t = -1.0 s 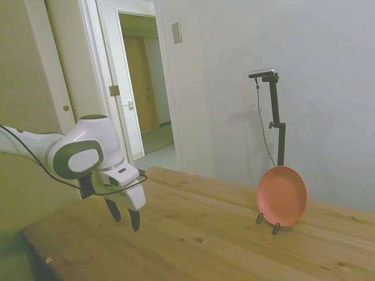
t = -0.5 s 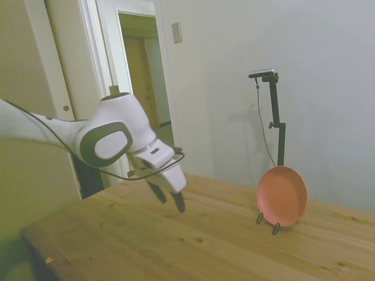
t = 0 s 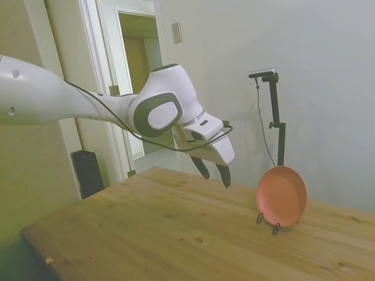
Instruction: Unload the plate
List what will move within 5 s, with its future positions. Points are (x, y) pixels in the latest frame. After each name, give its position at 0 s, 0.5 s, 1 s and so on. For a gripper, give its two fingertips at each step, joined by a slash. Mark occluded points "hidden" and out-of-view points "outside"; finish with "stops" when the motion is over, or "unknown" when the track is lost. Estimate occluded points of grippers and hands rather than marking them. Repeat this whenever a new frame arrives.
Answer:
orange plate: (282, 196) (282, 196) (282, 196) (282, 196) (282, 196) (282, 196) (282, 196) (282, 196) (284, 196) (283, 191) (260, 174)
gripper: (229, 184)/(210, 177) (283, 171)/(255, 172) (301, 162)/(274, 171) (306, 166)/(280, 177) (309, 165)/(287, 178) (315, 171)/(293, 185) (316, 171)/(295, 185) (310, 173)/(295, 183) (304, 177)/(298, 181) (300, 173)/(300, 173) (277, 141)/(277, 141)

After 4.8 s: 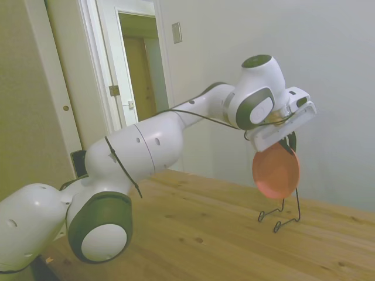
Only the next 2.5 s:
orange plate: (276, 169) (236, 182) (217, 205) (217, 218) (219, 221) (219, 222)
gripper: (293, 152)/(293, 152) (257, 152)/(257, 152) (237, 204)/(237, 204) (242, 214)/(242, 214) (246, 213)/(244, 213) (243, 183)/(231, 182)

